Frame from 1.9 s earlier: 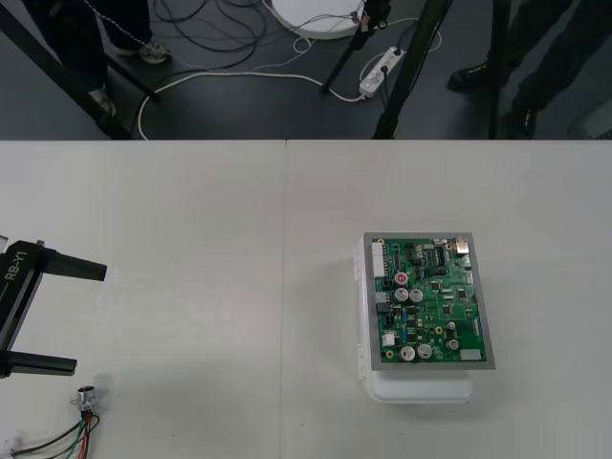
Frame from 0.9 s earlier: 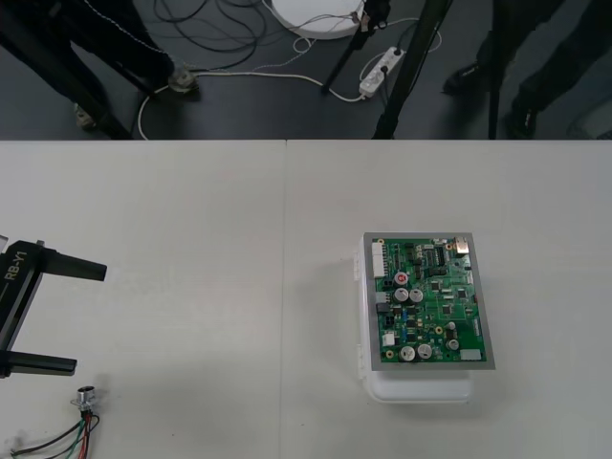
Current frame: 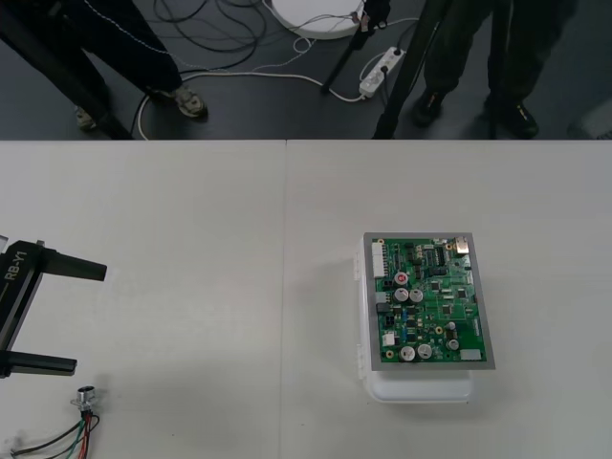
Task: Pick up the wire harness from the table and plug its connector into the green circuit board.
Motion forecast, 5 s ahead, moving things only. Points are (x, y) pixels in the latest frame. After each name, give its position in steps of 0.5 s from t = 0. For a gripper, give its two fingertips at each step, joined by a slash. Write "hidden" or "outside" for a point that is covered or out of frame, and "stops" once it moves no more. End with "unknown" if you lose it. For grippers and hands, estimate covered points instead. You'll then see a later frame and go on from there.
robot's left gripper: (68, 366)/(98, 283) (68, 366)/(98, 283) (68, 366)/(98, 283) (71, 368)/(99, 286) (68, 372)/(94, 293) (32, 375)/(69, 297) (6, 381)/(51, 321) (26, 368)/(61, 320) (32, 356)/(70, 331) (25, 353)/(68, 361) (33, 391)/(76, 407)
robot's right gripper: outside outside outside outside outside outside/(605, 273) outside/(603, 272) outside/(602, 258) (607, 354)/(580, 268) (560, 348)/(545, 267) (543, 341)/(527, 263)

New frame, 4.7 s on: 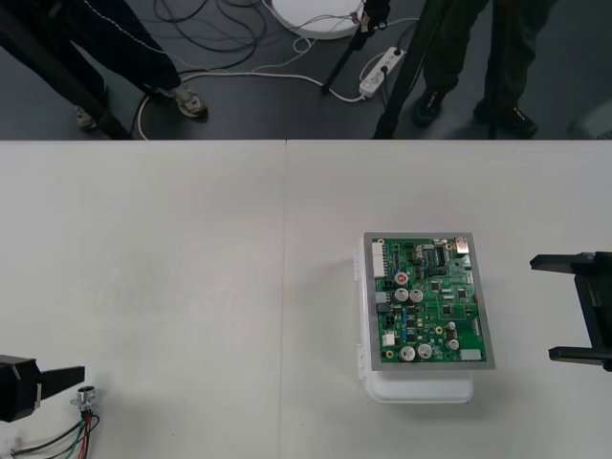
wire harness: (69, 432) (69, 432) (69, 432) (69, 432) (69, 432) (69, 432) (69, 432) (70, 432) (70, 431) (75, 425) (84, 413)
robot's left gripper: (28, 370)/(71, 378) (36, 394)/(78, 413) (42, 385)/(85, 398) (54, 397)/(96, 408) (59, 395)/(101, 405) (61, 395)/(102, 406) (65, 397)/(106, 409) (77, 395)/(92, 400) (79, 393)/(90, 397) (83, 381)/(94, 385) (84, 367)/(95, 366)
robot's right gripper: (550, 341)/(533, 263) (549, 344)/(531, 268) (552, 323)/(542, 245) (549, 333)/(536, 254) (530, 340)/(516, 259) (530, 332)/(520, 250) (531, 341)/(520, 259) (533, 345)/(521, 263) stops

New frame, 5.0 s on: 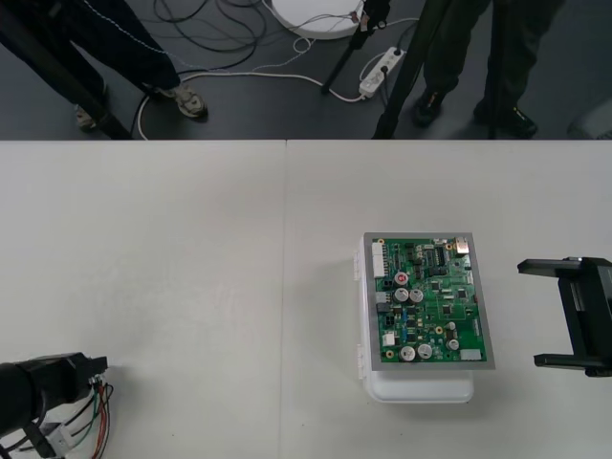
wire harness: (84, 413) (88, 406) (97, 391) (121, 359) (150, 327) (181, 297) (213, 256) (243, 229) (271, 205) (287, 183) (300, 166)
robot's left gripper: (84, 367)/(95, 366) (83, 357)/(92, 353) (90, 347)/(98, 336) (106, 325)/(114, 311) (128, 306)/(134, 290) (153, 283)/(154, 267) (183, 257)/(182, 241) (209, 233)/(206, 219) (233, 214)/(229, 199) (253, 198)/(249, 183) (255, 177)/(249, 162)
robot's right gripper: (536, 348)/(522, 267) (537, 348)/(522, 267) (538, 346)/(524, 266) (538, 345)/(524, 265) (538, 343)/(524, 264) (538, 342)/(523, 263) (535, 339)/(522, 262) (528, 329)/(516, 255) (512, 310)/(502, 238) (491, 281)/(481, 215) (481, 257)/(468, 198)

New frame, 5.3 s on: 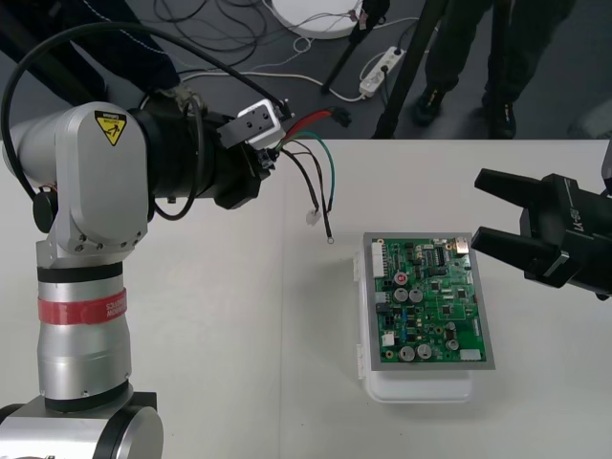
wire harness: (306, 159) (314, 158) (315, 159) (317, 159) (319, 159) (324, 157) (330, 152) (334, 149) stops
robot's left gripper: (261, 175)/(256, 161) (267, 176)/(261, 161) (268, 177)/(262, 162) (269, 177)/(263, 162) (273, 177)/(267, 162) (275, 178)/(269, 163) (283, 176)/(277, 161) (286, 175)/(279, 160) stops
robot's right gripper: (475, 228)/(478, 176) (461, 206)/(486, 164) (426, 197)/(470, 168) (434, 188)/(485, 172) (427, 166)/(470, 164) (395, 142)/(444, 143) (343, 121)/(395, 126) (339, 100)/(391, 108) (349, 77)/(401, 89) (346, 72)/(396, 88) (334, 85)/(383, 99)

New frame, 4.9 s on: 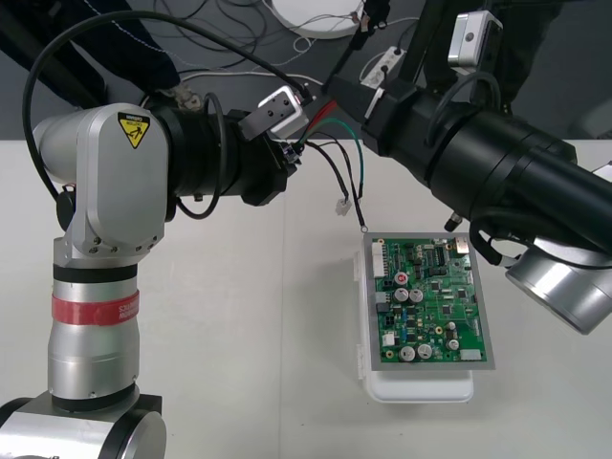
wire harness: (337, 144) (337, 144) (338, 144) (338, 144) (338, 144) (339, 144) (344, 141) (362, 131) (360, 133) (364, 131) (407, 129)
robot's left gripper: (287, 172)/(280, 158) (287, 172)/(280, 158) (288, 172)/(281, 158) (290, 172)/(283, 158) (290, 172)/(283, 158) (290, 172)/(283, 158) (290, 172)/(283, 157) (300, 191)/(274, 139) (304, 191)/(277, 138) (326, 190)/(302, 134) (307, 204)/(291, 143)
robot's right gripper: (336, 81)/(385, 97) (330, 87)/(380, 102) (330, 87)/(380, 102) (336, 87)/(376, 99) (356, 84)/(369, 87) (362, 83)/(368, 84) (362, 82)/(368, 83) (364, 79)/(371, 80) (368, 76)/(374, 77) (375, 75)/(381, 75) (441, 70)/(445, 68)

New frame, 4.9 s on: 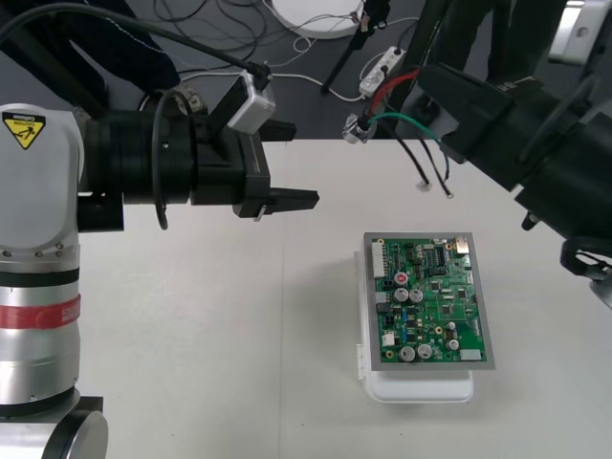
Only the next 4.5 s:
wire harness: (398, 125) (440, 148) (453, 190) (438, 257) (420, 251) (411, 220) (392, 212) (382, 207) (382, 202) (378, 201)
robot's left gripper: (310, 202)/(293, 142) (306, 224)/(298, 157) (300, 243)/(303, 161) (314, 254)/(313, 167) (348, 255)/(344, 169) (375, 247)/(368, 158) (397, 242)/(387, 150) (400, 238)/(390, 146) (402, 235)/(393, 143) (403, 203)/(399, 167)
robot's right gripper: (426, 69)/(431, 68) (502, 86)/(505, 83) (518, 147)/(519, 140) (491, 225)/(490, 216) (472, 237)/(471, 226) (464, 189)/(463, 178) (440, 181)/(439, 171) (432, 175)/(431, 165) (427, 173)/(427, 162) (424, 174)/(424, 163)

